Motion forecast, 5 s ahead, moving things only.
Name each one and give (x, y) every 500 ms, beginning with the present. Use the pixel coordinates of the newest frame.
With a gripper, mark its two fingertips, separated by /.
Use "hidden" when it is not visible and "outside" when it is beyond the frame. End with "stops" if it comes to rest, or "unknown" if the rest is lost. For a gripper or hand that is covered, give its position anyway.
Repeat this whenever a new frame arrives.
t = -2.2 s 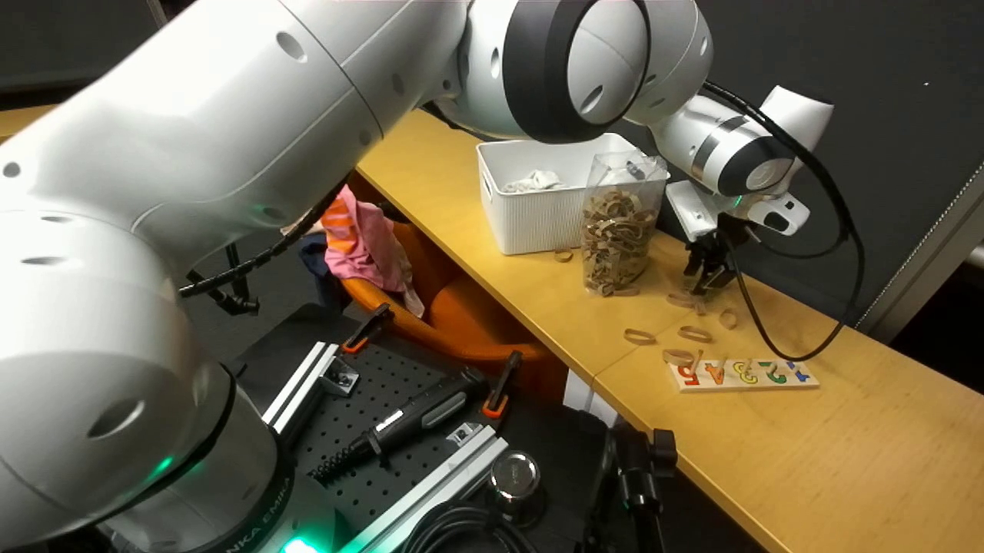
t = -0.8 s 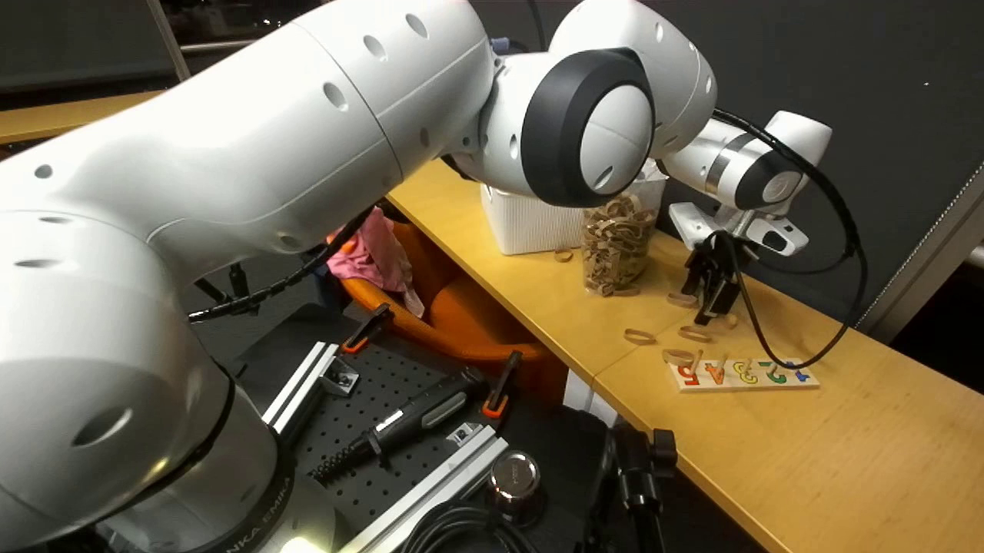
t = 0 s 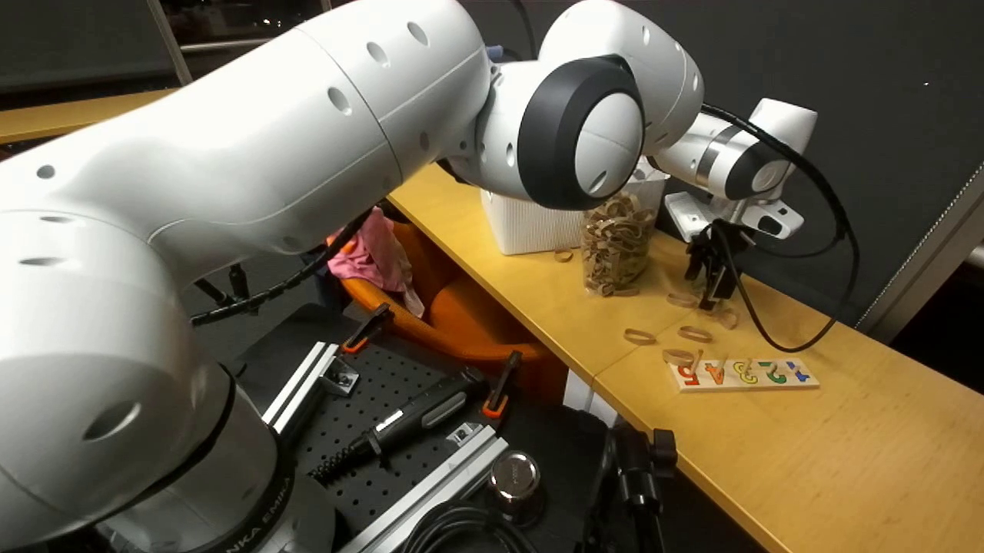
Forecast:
tan rubber band: (706, 309) (707, 307) (709, 301) (711, 295) (713, 289) (736, 247) (724, 188) (684, 129) (618, 114) (597, 113) (624, 111)
gripper: (705, 308)/(691, 281) (709, 310)/(694, 283) (711, 313)/(698, 290) (707, 303)/(703, 295) (713, 293)/(713, 292) (737, 257)/(736, 255) (752, 177)/(751, 176) (699, 127)/(698, 126) (621, 122)/(619, 121) (598, 120)/(597, 119) (628, 116)/(627, 115)

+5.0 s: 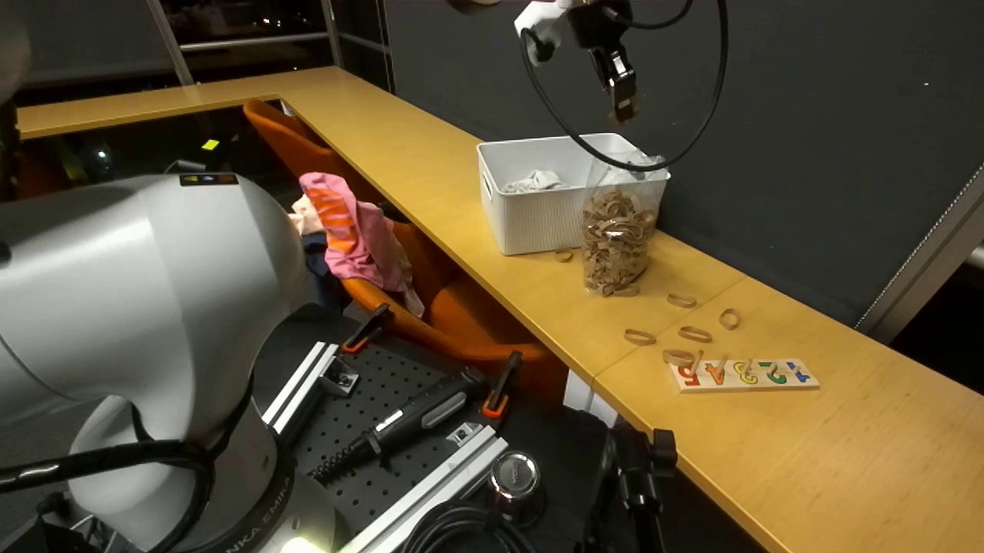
tan rubber band: (624, 111) (627, 140) (637, 151) (642, 152) (629, 158) (623, 178) (618, 194) (618, 194) (618, 194) (618, 194) hidden
gripper: (628, 116)/(627, 115) (631, 143)/(630, 142) (646, 164)/(645, 162) (645, 154)/(644, 153) (633, 152)/(630, 150) (636, 156)/(621, 142) (644, 148)/(620, 130) (690, 198)/(656, 175) (763, 290)/(705, 266) (754, 322)/(686, 307) (733, 317)/(671, 312)

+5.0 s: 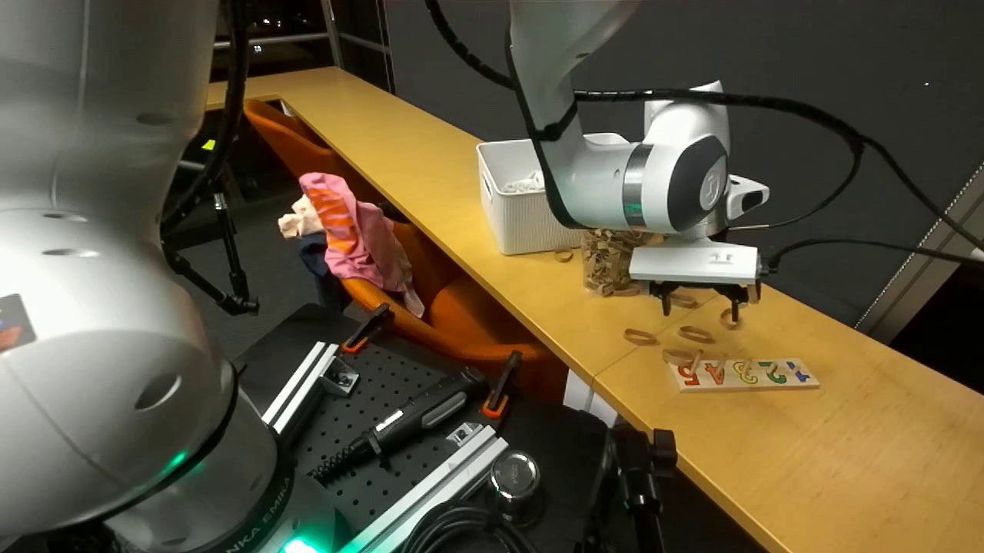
tan rubber band: (695, 333) (695, 333) (695, 333) (695, 333) (695, 333) (692, 333) (685, 334) (682, 335) (669, 332) (652, 328) (644, 327)
gripper: (733, 317)/(671, 312) (697, 313)/(642, 313) (705, 316)/(650, 315) (708, 320)/(655, 318) (701, 331)/(649, 327) (694, 335)/(654, 332) (680, 333)/(669, 332) (676, 331)/(674, 331) (662, 324)/(661, 323) (649, 319)/(640, 319) (652, 328)/(615, 326)

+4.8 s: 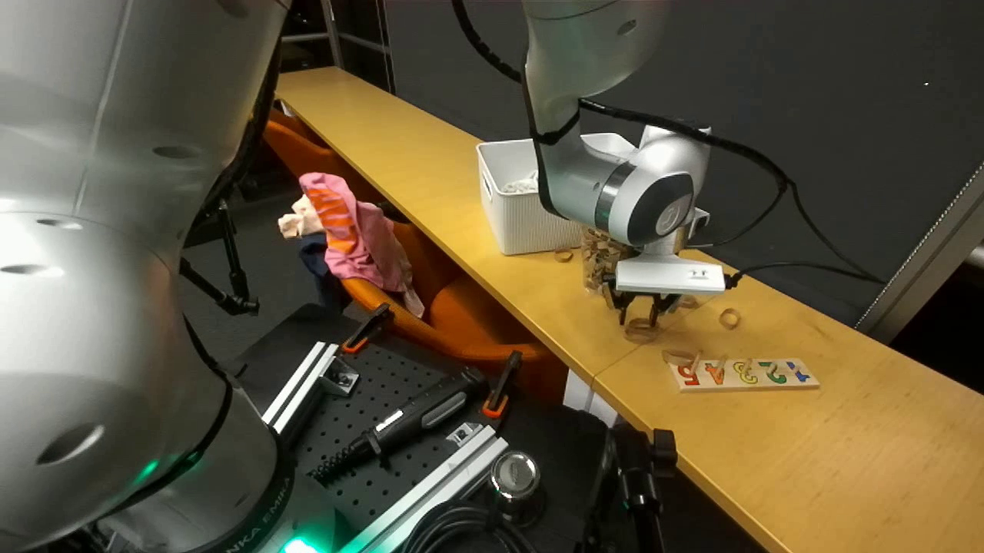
tan rubber band: (643, 326) (646, 329) (643, 329) (646, 330) (656, 335) (665, 346) (653, 355) (653, 355) (656, 350) (654, 349) (647, 342)
tan rubber band: (640, 336) (640, 336) (638, 338) (638, 338) (646, 341) (659, 354) (647, 359) (647, 359) (650, 353) stops
tan rubber band: (678, 356) (678, 356) (678, 356) (678, 356) (678, 356) (678, 356) (678, 356) (675, 355) (666, 352) (663, 351) (656, 345)
gripper: (650, 323)/(623, 322) (655, 336)/(609, 333) (648, 336)/(628, 335) (639, 334)/(637, 334) (649, 332)/(647, 331) (665, 347)/(657, 346) (681, 352)/(642, 347) (682, 356)/(643, 351) (667, 353)/(660, 352) (664, 353)/(661, 353) (658, 334)/(654, 334)

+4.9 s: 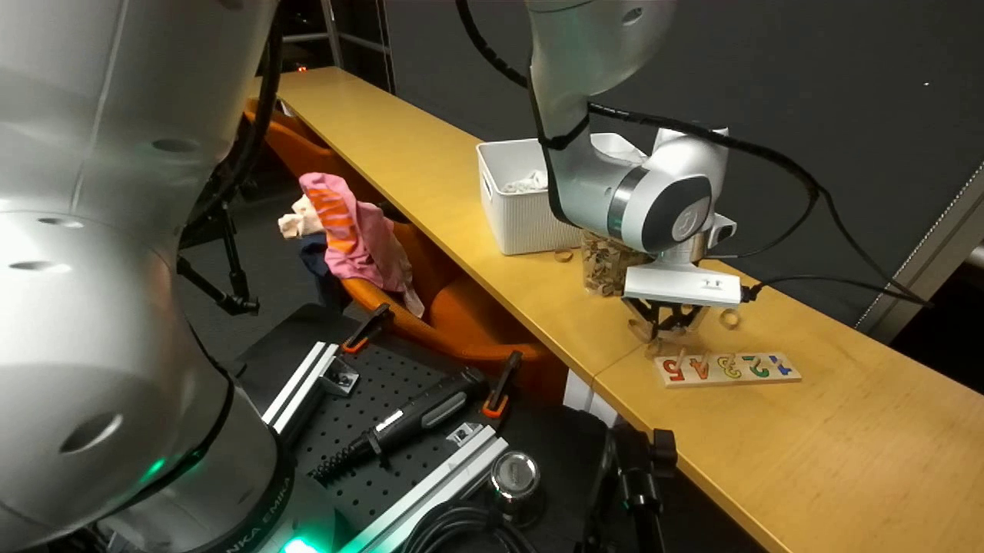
tan rubber band: (647, 343) (645, 339) (643, 336) (643, 332) (655, 324) (682, 283) (709, 194) (680, 136) (664, 141) (651, 149) (638, 157)
tan rubber band: (647, 349) (644, 347) (641, 346) (638, 343) (644, 336) (667, 296) (689, 210) (663, 155) (652, 160) (640, 164) (629, 169)
tan rubber band: (657, 346) (653, 343) (650, 341) (642, 340) (648, 332) (671, 293) (695, 206) (670, 149) (657, 155) (645, 160) (633, 165)
gripper: (659, 337)/(656, 337) (647, 328)/(643, 327) (655, 334)/(629, 331) (645, 335)/(632, 333) (647, 331)/(645, 331) (673, 296)/(671, 296) (702, 200)/(700, 200) (676, 140)/(673, 141) (662, 148)/(660, 148) (643, 145)/(641, 145) (641, 153)/(639, 153)

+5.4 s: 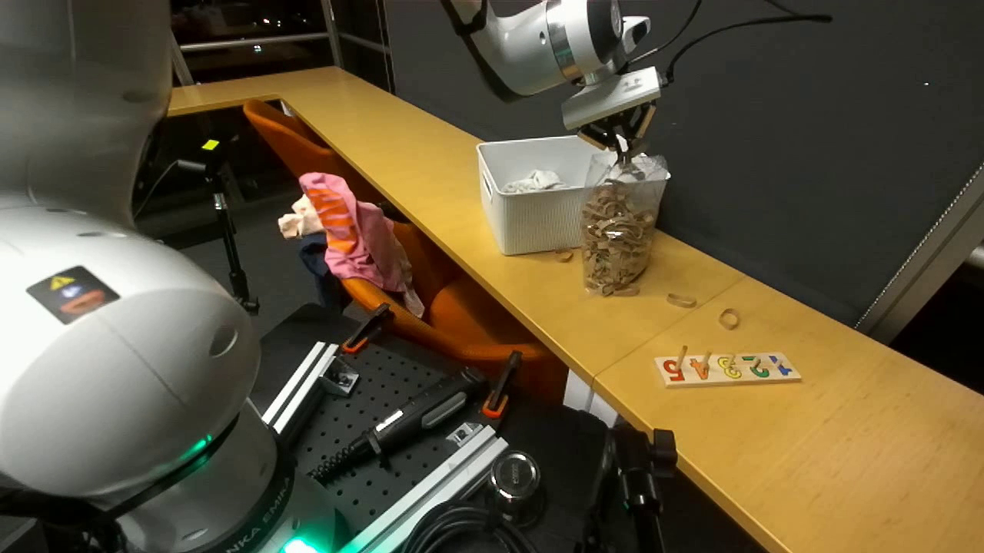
tan rubber band: (627, 163) (625, 174) (623, 184) (623, 184) (623, 184) (623, 184) (623, 184) (623, 184) (623, 184) (623, 184) hidden
gripper: (632, 154)/(624, 157) (648, 147)/(613, 158) (683, 139)/(626, 155) (748, 195)/(679, 192) (763, 267)/(698, 244) (776, 301)/(714, 276) (759, 321)/(703, 298) (758, 326)/(705, 304) (761, 324)/(710, 303) (747, 323)/(721, 312) (729, 313)/(728, 313)

